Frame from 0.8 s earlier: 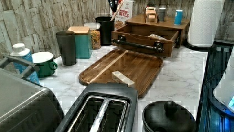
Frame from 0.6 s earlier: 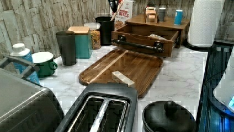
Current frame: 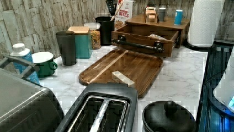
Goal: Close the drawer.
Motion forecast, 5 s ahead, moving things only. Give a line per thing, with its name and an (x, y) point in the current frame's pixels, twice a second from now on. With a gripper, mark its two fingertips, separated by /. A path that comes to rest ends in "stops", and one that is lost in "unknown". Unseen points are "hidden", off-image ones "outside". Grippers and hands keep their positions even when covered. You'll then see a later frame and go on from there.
wooden drawer with black handle: (145, 40) (145, 40) (145, 40) (145, 40) (145, 40) (145, 40) (147, 38) (150, 35) (154, 32) stops
black robot gripper: (112, 16)/(113, 15) (113, 28)/(114, 27) (117, 46)/(119, 45) (125, 59)/(127, 58) (127, 59)/(129, 58) (127, 56)/(130, 56) (131, 51)/(133, 50) (135, 45)/(137, 45) (139, 40)/(141, 40) stops

